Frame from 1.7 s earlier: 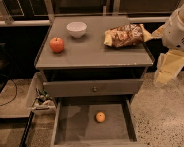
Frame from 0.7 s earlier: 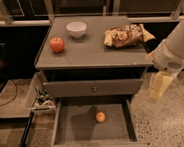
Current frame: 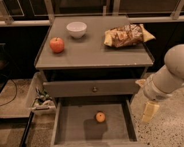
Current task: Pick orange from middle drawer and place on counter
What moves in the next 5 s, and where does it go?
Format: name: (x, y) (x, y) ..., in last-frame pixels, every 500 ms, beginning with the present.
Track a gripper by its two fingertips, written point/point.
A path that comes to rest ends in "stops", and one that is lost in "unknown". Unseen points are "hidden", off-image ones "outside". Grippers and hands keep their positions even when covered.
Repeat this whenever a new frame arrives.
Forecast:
robot gripper: (136, 82)/(144, 123) (132, 83)/(141, 124) (131, 84)/(139, 124) (128, 87)/(135, 125) (122, 93)/(123, 128) (116, 98)/(116, 130) (113, 99)/(114, 131) (111, 101)/(112, 131) (106, 104)/(106, 132) (103, 104)/(102, 132) (100, 105)/(99, 132)

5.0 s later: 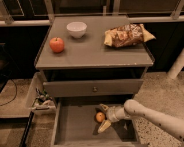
orange: (100, 117) (100, 117) (100, 117) (100, 117) (100, 117) (100, 118) (100, 118) (101, 120) (102, 120) (102, 117) (102, 114)
robot gripper: (100, 105)/(99, 132) (101, 105)/(99, 131) (101, 106)/(100, 131) (101, 108)/(99, 129) (100, 111)/(98, 126) (99, 112)/(98, 124) (99, 112)/(98, 124) (100, 114)/(99, 126) (101, 114)/(100, 126) (101, 110)/(100, 124) (101, 107)/(100, 122)

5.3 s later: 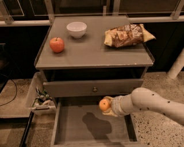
orange: (105, 105) (104, 106) (103, 107) (98, 93) (92, 79) (100, 61) (103, 54) (100, 47) (95, 41) (96, 40) (97, 42)
robot gripper: (103, 98)/(103, 113) (103, 99)/(102, 114) (101, 100)/(101, 116) (95, 84)/(97, 103) (90, 69)/(92, 90) (97, 52)/(98, 72) (101, 45)/(102, 66) (97, 39)/(98, 58) (93, 33)/(94, 51) (95, 33)/(94, 49) (96, 35)/(94, 51)

